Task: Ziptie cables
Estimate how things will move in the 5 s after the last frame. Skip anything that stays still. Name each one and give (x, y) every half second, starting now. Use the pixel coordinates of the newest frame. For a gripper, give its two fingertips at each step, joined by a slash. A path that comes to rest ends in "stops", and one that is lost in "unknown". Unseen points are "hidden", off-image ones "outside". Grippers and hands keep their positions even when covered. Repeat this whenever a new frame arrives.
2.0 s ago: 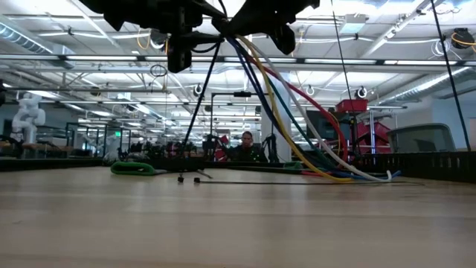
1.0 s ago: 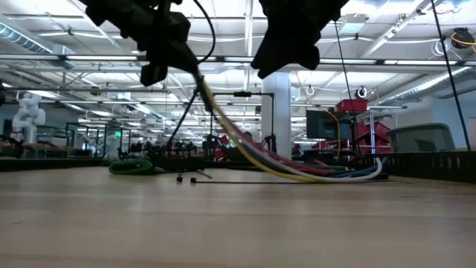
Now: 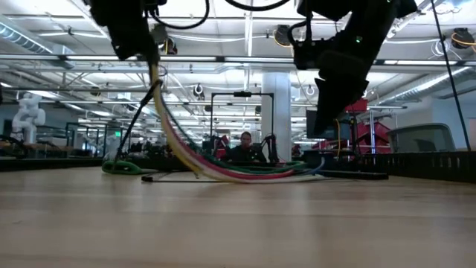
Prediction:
multicolored cable bundle: (195, 155) (174, 167) (163, 171) (158, 171) stops
black looped zip tie: (139, 112) (109, 158) (98, 177) stops
black straight zip tie: (247, 181) (240, 181) stops
robot's left gripper: (157, 55)/(156, 52) (122, 90)/(119, 86) (108, 105)/(103, 64) outside (49, 127)/(78, 105) (62, 159)/(87, 125) (55, 183)/(86, 155) (82, 163)/(109, 137) (114, 114)/(91, 103) (111, 152)/(64, 149) (111, 197)/(61, 200)
robot's right gripper: (315, 133)/(318, 133) (316, 115)/(319, 117) (312, 100)/(315, 103) (297, 84)/(299, 91) (259, 83)/(263, 92) (265, 92)/(272, 102) (229, 83)/(237, 96) (246, 93)/(251, 99) (272, 99)/(273, 104) (276, 101)/(278, 106) (275, 99)/(278, 104)

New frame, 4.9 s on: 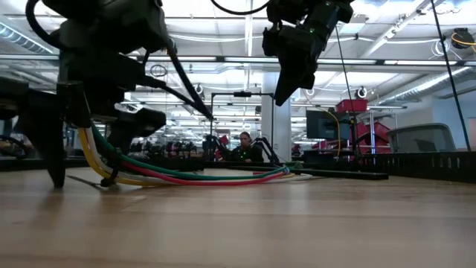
multicolored cable bundle: (158, 171) (159, 172) (219, 174) (251, 176) stops
black looped zip tie: (101, 177) (104, 179) (132, 170) (161, 160) (175, 154) stops
black straight zip tie: (237, 181) (237, 181) (245, 181) (266, 180) stops
robot's left gripper: (109, 187)/(56, 189) (102, 222)/(101, 222) (136, 174)/(136, 174) (184, 124)/(184, 124) (157, 133)/(157, 133) (172, 112)/(171, 107) (172, 152)/(190, 133) (169, 157)/(191, 140) (181, 150)/(200, 135) (182, 160)/(196, 149) (176, 162)/(190, 151)
robot's right gripper: (275, 99)/(278, 104) (277, 81)/(280, 89) (295, 72)/(297, 79) (280, 75)/(285, 89) (285, 77)/(290, 93) (291, 85)/(296, 103) (300, 89)/(304, 108) (298, 87)/(302, 106) (297, 88)/(301, 106) stops

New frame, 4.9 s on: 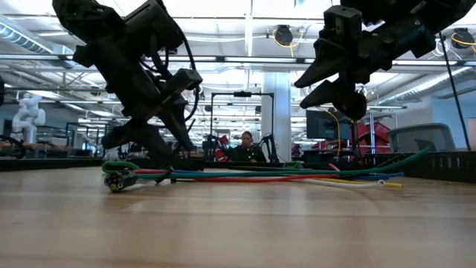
multicolored cable bundle: (251, 176) (258, 176) (264, 175) (288, 170) (288, 168) (290, 166) (292, 165) (291, 160) (288, 150) (286, 144) (284, 145)
black looped zip tie: (175, 154) (182, 154) (189, 155) (210, 137) (210, 131) (212, 131) (215, 129) (218, 118) (218, 104) (217, 96) (213, 99)
black straight zip tie: (266, 180) (272, 180) (278, 179) (303, 179) (302, 179) (306, 179) (312, 179) stops
robot's left gripper: (176, 162)/(191, 151) (173, 164)/(184, 157) (207, 139)/(207, 139) (228, 114)/(229, 114) (231, 111)/(231, 111) (232, 109)/(232, 109) (232, 101)/(232, 101) (227, 98)/(227, 98) (232, 78)/(232, 78) (212, 69)/(212, 69) (204, 74)/(204, 74)
robot's right gripper: (295, 88)/(300, 106) (294, 88)/(299, 106) (290, 74)/(294, 94) (247, 98)/(255, 115) (203, 116)/(212, 132) (196, 112)/(205, 127) (201, 120)/(203, 124) (203, 123)/(203, 123) (204, 127)/(204, 127) (203, 123)/(203, 123) (205, 134)/(205, 134)

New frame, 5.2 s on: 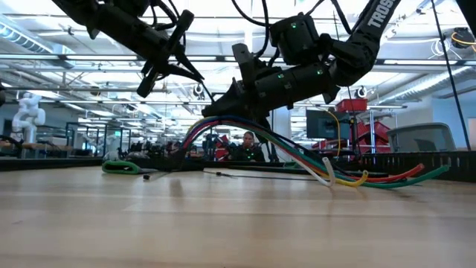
multicolored cable bundle: (283, 146) (277, 153) (296, 173) (296, 171) (303, 175) stops
black looped zip tie: (213, 100) (209, 109) (231, 112) (231, 97) (210, 167) stops
black slotted cable tray: (422, 165) (422, 165) (422, 165) (422, 165) (422, 165) (422, 165) (422, 165) (422, 165) (422, 165) (388, 96) (357, 75)
robot's left gripper: (203, 76)/(203, 76) (201, 78)/(201, 78) (210, 32)/(212, 26) (206, 37)/(211, 24) (194, 60)/(201, 48) (152, 113)/(161, 101) (152, 119)/(163, 108) (154, 118)/(164, 107) (156, 116)/(166, 105) (170, 70)/(178, 58) (138, 34)/(144, 24)
robot's right gripper: (205, 136)/(205, 136) (200, 146)/(200, 146) (209, 168)/(212, 174) (204, 128)/(215, 153) (263, 84)/(270, 101) (356, 94)/(355, 109) (384, 135)/(404, 130) (387, 162)/(412, 156) (397, 175)/(398, 175) (325, 92)/(325, 92) (308, 67)/(308, 67)

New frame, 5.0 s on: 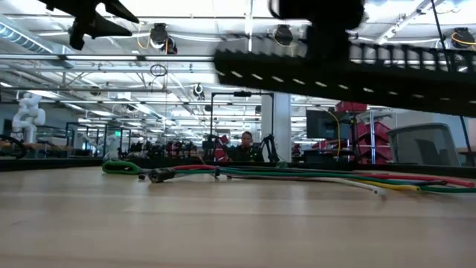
multicolored cable bundle: (303, 175) (303, 175) (306, 175) (317, 175) (335, 175) stops
black looped zip tie: (210, 167) (210, 167) (213, 167) (228, 169) hidden hidden hidden hidden hidden hidden hidden
black slotted cable tray: (357, 75) (291, 94) (231, 73) (249, 128) (265, 143) (251, 148) (262, 164) (259, 167) (253, 167) (247, 167) (243, 167)
black straight zip tie: (314, 178) (314, 178) (317, 178) (331, 180) (348, 181) hidden hidden hidden hidden hidden hidden
robot's left gripper: (138, 34)/(144, 24) (136, 33)/(142, 21) (138, 32)/(143, 20) (138, 32)/(143, 20) (138, 32)/(143, 20) (135, 28)/(140, 16) (134, 26)/(138, 13) stops
robot's right gripper: (308, 67)/(308, 67) (222, 79)/(222, 79) outside (159, 125)/(159, 125) (192, 149)/(192, 149) (205, 147)/(205, 147) (173, 183)/(173, 183) (172, 182)/(172, 182) (156, 174)/(156, 174) (148, 170)/(151, 172) (128, 101)/(141, 119)

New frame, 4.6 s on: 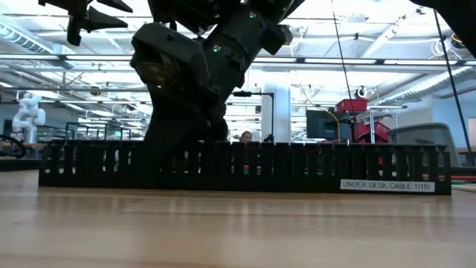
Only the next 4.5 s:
robot's left gripper: (133, 25)/(138, 13) (133, 26)/(138, 13) (164, 70)/(170, 58) (202, 113)/(211, 102) (232, 144)/(246, 142) (225, 154)/(240, 152) (218, 166)/(234, 165) (210, 191)/(223, 194) (225, 161)/(227, 162) (232, 127)/(232, 127)
robot's right gripper: (142, 166)/(147, 169) (132, 55)/(144, 78) (320, 86)/(315, 90) (385, 118)/(384, 119) (396, 111)/(392, 114) (394, 102)/(389, 106) (393, 101)/(389, 105) (393, 101)/(389, 105) (363, 74)/(362, 85) (344, 91)/(344, 99)

